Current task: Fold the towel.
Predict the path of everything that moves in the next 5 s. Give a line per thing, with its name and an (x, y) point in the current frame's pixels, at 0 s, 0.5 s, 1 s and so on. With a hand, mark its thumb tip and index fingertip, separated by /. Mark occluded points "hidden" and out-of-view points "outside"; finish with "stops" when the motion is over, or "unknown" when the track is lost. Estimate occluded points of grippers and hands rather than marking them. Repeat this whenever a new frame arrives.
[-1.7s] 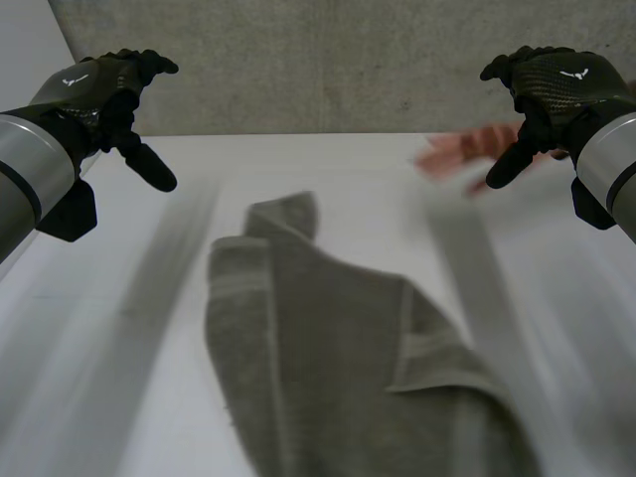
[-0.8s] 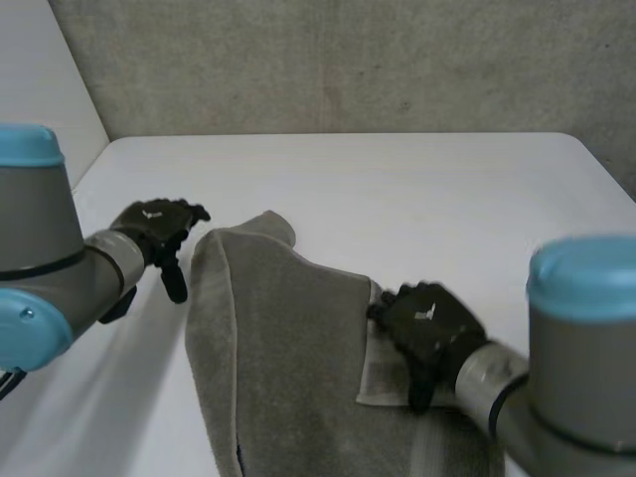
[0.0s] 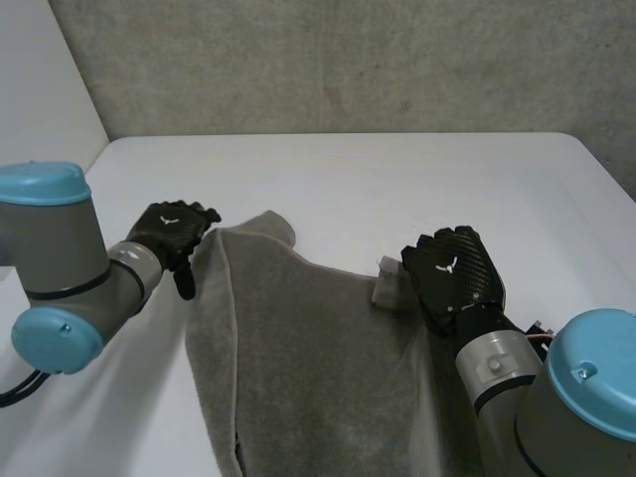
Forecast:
gray towel: (320, 368) (308, 314) (297, 261) (281, 260) (286, 292) (342, 264) (378, 258) (355, 240) (328, 180) (301, 119) (317, 223)
left black-gloved robot hand: (188, 296)/(219, 219) (189, 294)/(214, 233) (190, 292)/(209, 248) (200, 338)/(223, 301) (218, 346)/(254, 291) (245, 264)/(284, 190) (258, 279)/(295, 214) (221, 255)/(251, 196) (194, 191)/(212, 150) (167, 127)/(172, 104) (183, 252)/(191, 225)
right black-gloved robot hand: (417, 294)/(406, 263) (422, 270)/(410, 239) (427, 245)/(414, 215) (436, 239)/(419, 206) (455, 200)/(437, 166) (495, 91)/(489, 62) (529, 51)/(530, 22) (517, 70)/(512, 37) (496, 83)/(491, 51) (476, 95)/(469, 65) (472, 245)/(455, 217)

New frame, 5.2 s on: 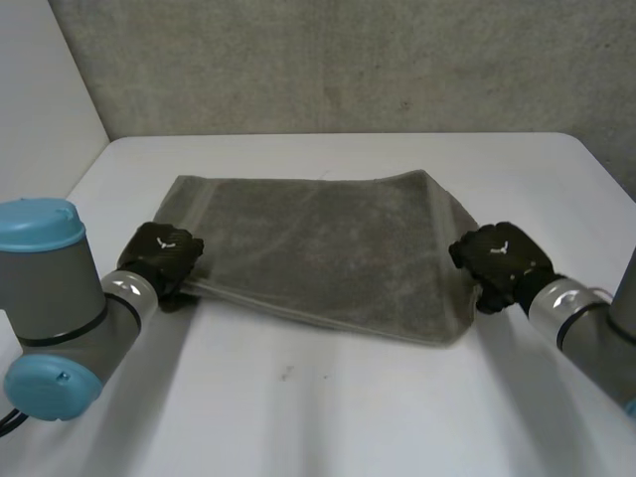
gray towel: (327, 253) (327, 253) (331, 247) (338, 267) (344, 229) (347, 65) (341, 130) (333, 252) (331, 279) (329, 269) (326, 274)
left black-gloved robot hand: (188, 284)/(198, 254) (185, 284)/(195, 249) (172, 288)/(181, 257) (140, 298)/(153, 267) (115, 323)/(144, 289) outside outside (146, 291)/(163, 271) (175, 241)/(186, 224) (183, 214)/(200, 166) (173, 228)/(196, 130)
right black-gloved robot hand: (477, 288)/(456, 258) (470, 310)/(450, 286) (517, 298)/(508, 276) (568, 313)/(551, 287) (601, 327)/(573, 299) outside outside (553, 292)/(531, 271) (517, 240)/(504, 221) (505, 226)/(492, 183) (526, 282)/(501, 207)

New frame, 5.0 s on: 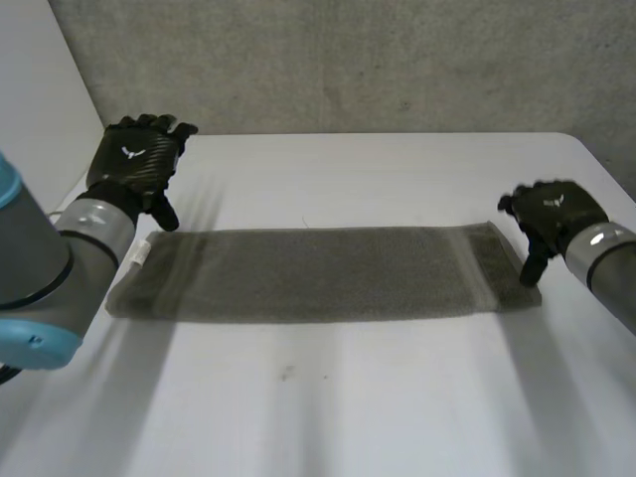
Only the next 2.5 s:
gray towel: (326, 274) (326, 274) (334, 275) (413, 287) (374, 291) (360, 291)
left black-gloved robot hand: (173, 228)/(196, 130) (207, 268)/(217, 170) (207, 273)/(217, 175) (200, 273)/(210, 175) (192, 272)/(200, 173) (227, 265)/(241, 166)
right black-gloved robot hand: (526, 282)/(501, 207) (529, 300)/(518, 260) (544, 286)/(535, 255) (610, 228)/(599, 189) (329, 304)/(306, 276) (376, 330)/(345, 268)

